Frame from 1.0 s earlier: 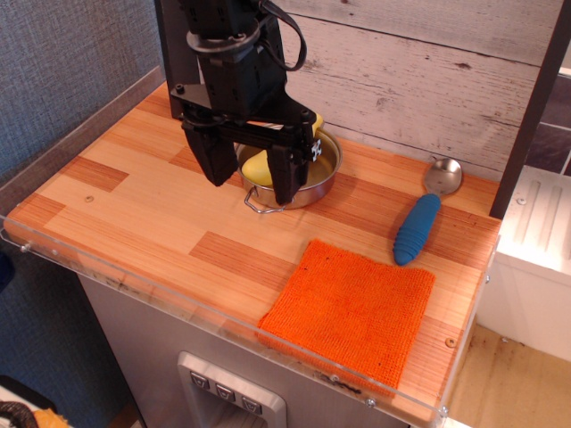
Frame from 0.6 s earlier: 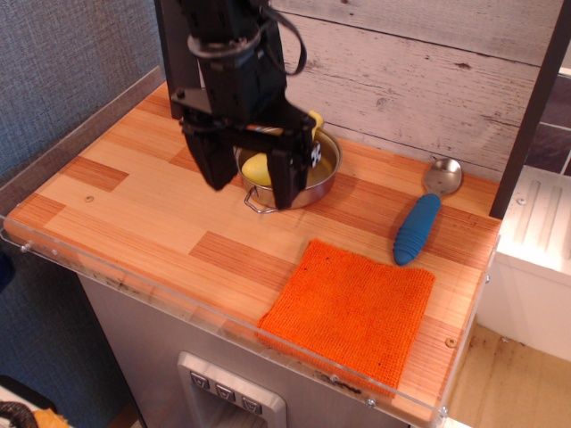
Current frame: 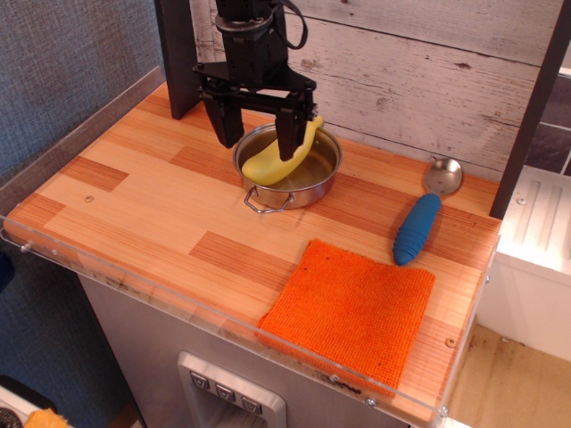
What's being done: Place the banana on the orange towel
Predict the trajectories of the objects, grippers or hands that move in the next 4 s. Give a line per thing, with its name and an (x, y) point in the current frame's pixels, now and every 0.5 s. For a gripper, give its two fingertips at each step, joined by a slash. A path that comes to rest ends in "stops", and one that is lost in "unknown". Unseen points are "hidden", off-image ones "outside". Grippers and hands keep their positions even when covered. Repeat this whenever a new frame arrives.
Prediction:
yellow banana: (284, 156) (283, 156) (281, 159) (299, 151) (313, 94) (362, 221) (339, 288) (357, 302) (368, 310)
black robot gripper: (229, 145)/(286, 159) (235, 154)/(289, 168) (254, 164)/(308, 177) (276, 161)/(323, 175) (287, 105)/(337, 116) (333, 225)/(389, 242) (310, 285)/(365, 308) (304, 261)/(372, 283) (274, 198)/(350, 212)

